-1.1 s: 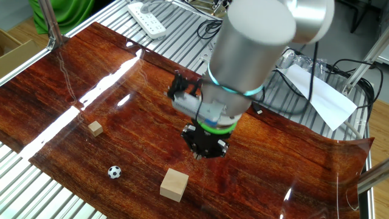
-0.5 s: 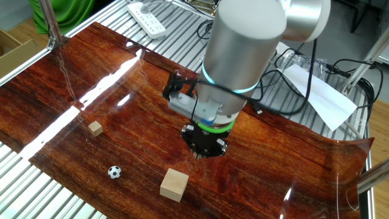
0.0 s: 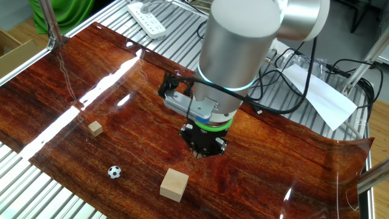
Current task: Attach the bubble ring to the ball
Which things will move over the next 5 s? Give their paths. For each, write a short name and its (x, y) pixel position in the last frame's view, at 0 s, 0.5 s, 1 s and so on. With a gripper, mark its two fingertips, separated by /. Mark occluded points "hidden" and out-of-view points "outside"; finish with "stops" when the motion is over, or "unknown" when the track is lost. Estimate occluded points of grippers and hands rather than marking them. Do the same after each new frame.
black robot gripper: (195, 155)/(198, 156) (195, 157)/(198, 159) (196, 157)/(199, 158) (196, 157)/(199, 159) (197, 157)/(200, 158) (198, 157)/(201, 158) (198, 155)/(201, 157) (198, 148)/(201, 149) (191, 135)/(194, 136) (185, 124)/(188, 125) (183, 119)/(185, 120)

